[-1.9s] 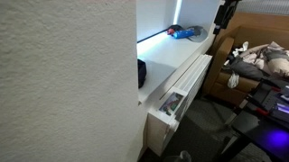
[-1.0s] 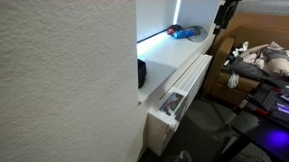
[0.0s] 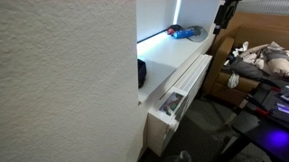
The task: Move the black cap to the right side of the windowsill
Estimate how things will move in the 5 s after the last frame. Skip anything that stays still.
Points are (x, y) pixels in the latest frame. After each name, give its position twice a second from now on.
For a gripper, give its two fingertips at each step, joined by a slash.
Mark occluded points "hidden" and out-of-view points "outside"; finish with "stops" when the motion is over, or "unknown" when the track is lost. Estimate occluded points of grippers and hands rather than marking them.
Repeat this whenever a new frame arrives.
gripper: (223, 29)/(216, 34) (223, 29)/(216, 34) (214, 21)/(206, 26) (178, 25)/(170, 29) (168, 32)/(162, 36) (163, 36)/(156, 40) (150, 61)/(144, 66) (139, 54)/(132, 58) (138, 53)/(130, 58) (139, 55)/(131, 59) (142, 57)/(134, 60)

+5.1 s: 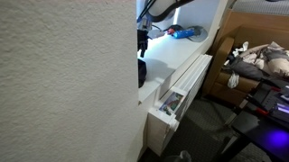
black cap: (134, 72) (134, 72) (134, 72) (128, 68) (133, 41) (155, 13) hidden hidden hidden (196, 0) (194, 2)
gripper: (142, 57)/(134, 60) (141, 58)/(135, 61) (138, 60)/(136, 61) (130, 54)/(130, 54) (133, 25)/(132, 25) outside outside outside outside outside outside

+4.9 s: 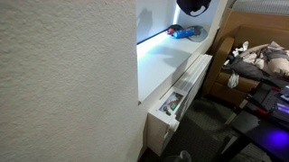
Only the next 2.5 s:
black cap: (194, 2) hidden hidden hidden (194, 0) (186, 27)

